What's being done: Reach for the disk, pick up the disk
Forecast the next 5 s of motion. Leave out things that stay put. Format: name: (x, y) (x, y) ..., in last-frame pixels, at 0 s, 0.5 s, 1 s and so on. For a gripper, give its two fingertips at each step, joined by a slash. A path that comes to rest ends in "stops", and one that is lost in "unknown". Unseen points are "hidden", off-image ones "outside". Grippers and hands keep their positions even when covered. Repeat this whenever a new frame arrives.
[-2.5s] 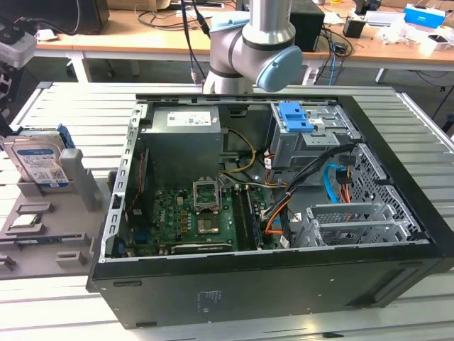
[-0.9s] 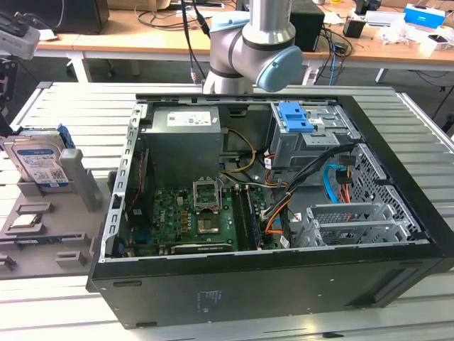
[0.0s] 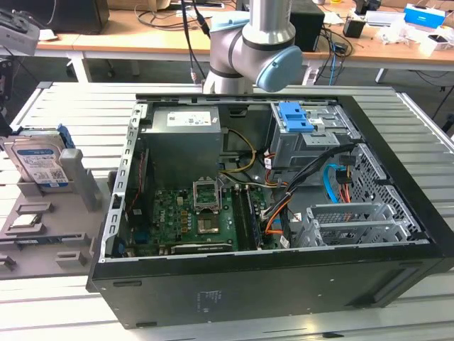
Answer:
black two-finger gripper: (0, 143)/(9, 134) (0, 144)/(9, 133) (0, 145)/(8, 133) (0, 145)/(8, 132) (0, 144)/(9, 130) (0, 143)/(11, 126) (1, 141)/(13, 123) (1, 139)/(15, 121) (5, 140)/(18, 123) (9, 141)/(22, 125) (13, 143)/(25, 126)

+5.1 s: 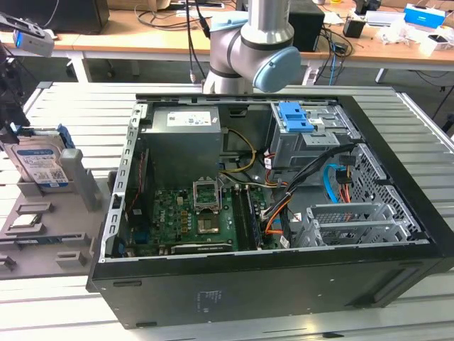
black two-finger gripper: (14, 143)/(26, 126) (17, 147)/(28, 130) (18, 149)/(29, 132) (19, 151)/(30, 133) (21, 154)/(31, 136) (23, 155)/(32, 138) (23, 157)/(33, 139) (23, 158)/(33, 140) (23, 158)/(33, 141) (24, 157)/(30, 145) (25, 156)/(28, 148)

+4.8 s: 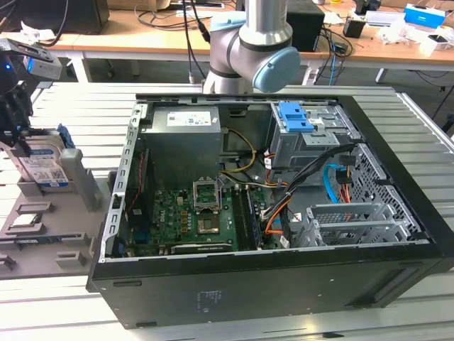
hard disk in blue caddy: (44, 161) (44, 161) (44, 161) (44, 161) (43, 159) (43, 156) (42, 154) (41, 151) (40, 148) (38, 145) (37, 141)
black two-finger gripper: (25, 156)/(28, 148) (25, 156)/(28, 148) (25, 156)/(28, 148) (25, 156)/(28, 148) (24, 155)/(27, 146) (22, 152)/(26, 143) (20, 149)/(24, 141) (19, 147)/(22, 138) (17, 143)/(20, 135) (14, 139)/(18, 130) (12, 135)/(16, 126)

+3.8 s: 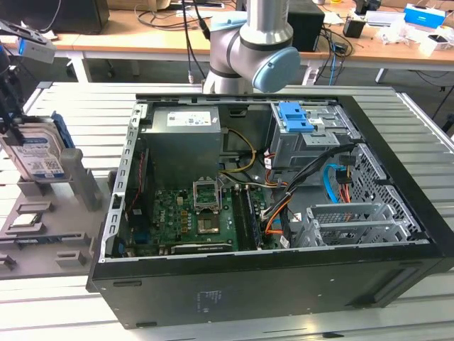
hard disk in blue caddy: (40, 150) (39, 146) (37, 142) (36, 139) (34, 135) (32, 129) (30, 124) (28, 120) (27, 117) (25, 114) (23, 111)
black two-finger gripper: (18, 145)/(21, 136) (15, 141)/(19, 132) (13, 136)/(17, 128) (10, 132)/(14, 124) (8, 128)/(12, 119) (4, 122)/(9, 114) (1, 117)/(6, 108) (0, 113)/(4, 105) (0, 111)/(2, 102) outside outside

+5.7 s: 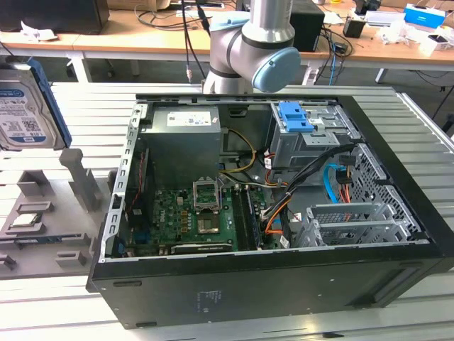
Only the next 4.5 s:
hard disk in blue caddy: (21, 107) (20, 103) (17, 98) (15, 92) (12, 86) (9, 77) (6, 70) (3, 59) (1, 50) (0, 45)

